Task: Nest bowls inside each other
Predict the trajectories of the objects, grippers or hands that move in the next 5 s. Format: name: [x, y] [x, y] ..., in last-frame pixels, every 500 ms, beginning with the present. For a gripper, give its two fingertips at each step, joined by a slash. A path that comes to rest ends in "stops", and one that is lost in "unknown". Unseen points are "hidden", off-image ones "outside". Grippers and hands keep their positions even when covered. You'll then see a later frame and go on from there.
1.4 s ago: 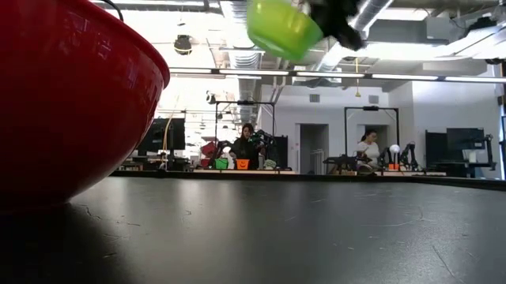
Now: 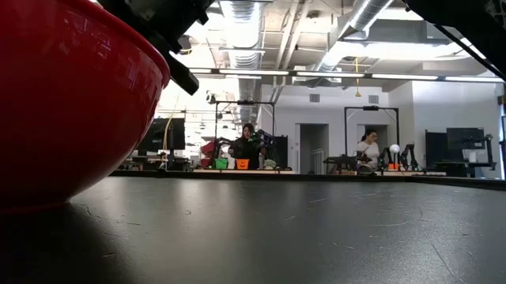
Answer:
black robot gripper: [89, 75]/[82, 69] [94, 73]/[72, 59] outside outside outside [388, 82]/[394, 73] [386, 87]/[392, 79] stops

